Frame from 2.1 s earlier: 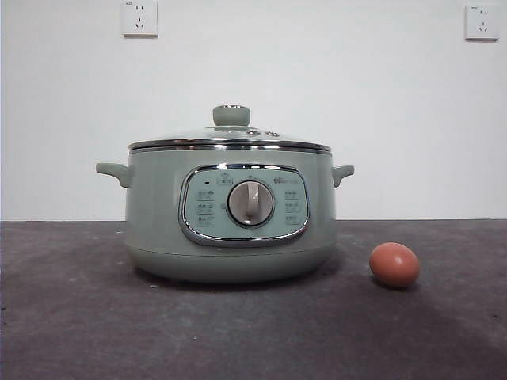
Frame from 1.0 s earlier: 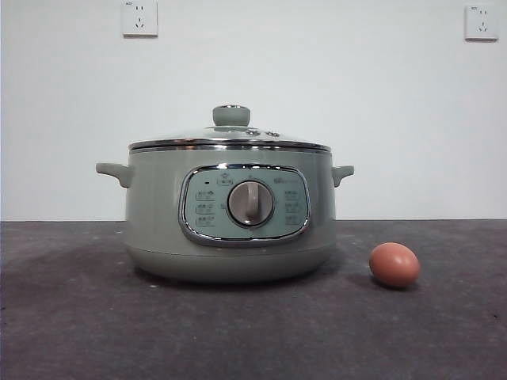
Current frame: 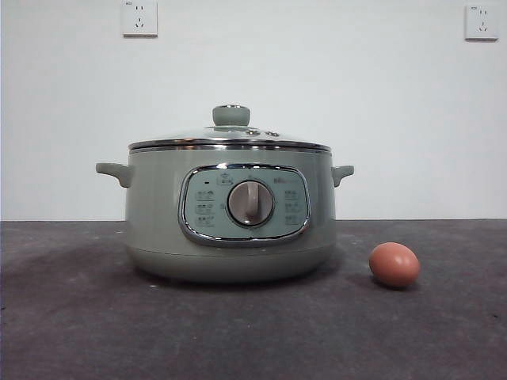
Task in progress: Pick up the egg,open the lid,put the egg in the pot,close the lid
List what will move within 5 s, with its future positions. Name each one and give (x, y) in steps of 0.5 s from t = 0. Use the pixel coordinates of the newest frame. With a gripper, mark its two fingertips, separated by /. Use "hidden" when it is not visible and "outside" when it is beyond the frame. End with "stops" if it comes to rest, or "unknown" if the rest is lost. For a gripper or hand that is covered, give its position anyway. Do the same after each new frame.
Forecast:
glass lid with green knob: (230, 136) (230, 136) (230, 136) (230, 136) (230, 136) (230, 136) (220, 90) hidden hidden hidden hidden
brown egg: (394, 264) (394, 264) (394, 264) (394, 264) (394, 264) (394, 264) (394, 264) (394, 264) (397, 264) (407, 241) (386, 118)
left gripper: outside outside (182, 56)/(231, 27) (206, 119)/(250, 104) (215, 124)/(250, 117) (217, 124)/(250, 119) (204, 70)/(240, 65) outside outside outside outside
right gripper: outside outside outside outside outside outside outside (385, 159)/(458, 185) (359, 260)/(431, 264) (379, 253)/(428, 247) (357, 125)/(406, 124)

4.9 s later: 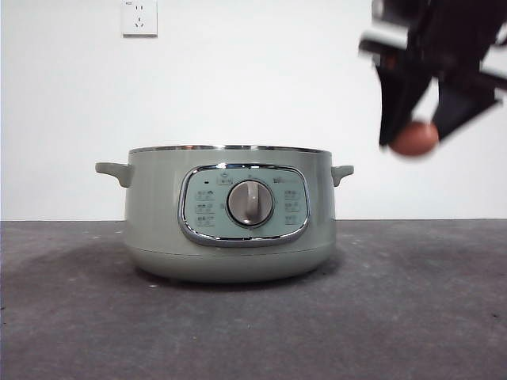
glass lid with green knob: hidden hidden hidden hidden hidden hidden hidden (198, 31) (225, 119) (231, 134) (230, 136)
brown egg: (414, 139) (280, 42) hidden hidden hidden hidden hidden hidden hidden hidden hidden
left gripper: outside outside outside outside outside outside outside outside (212, 100)/(247, 96) (219, 122)/(251, 116) (217, 125)/(249, 119)
right gripper: (383, 146)/(436, 142) (257, 49)/(292, 58) (224, 175)/(257, 179) (223, 202)/(257, 204) (218, 201)/(265, 203) outside outside outside outside outside outside

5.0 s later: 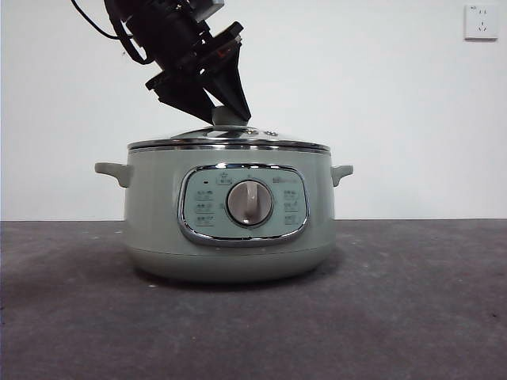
left gripper: (217, 125)/(249, 120) (212, 124)/(247, 116) (193, 24)/(223, 1) outside outside outside outside outside outside outside outside

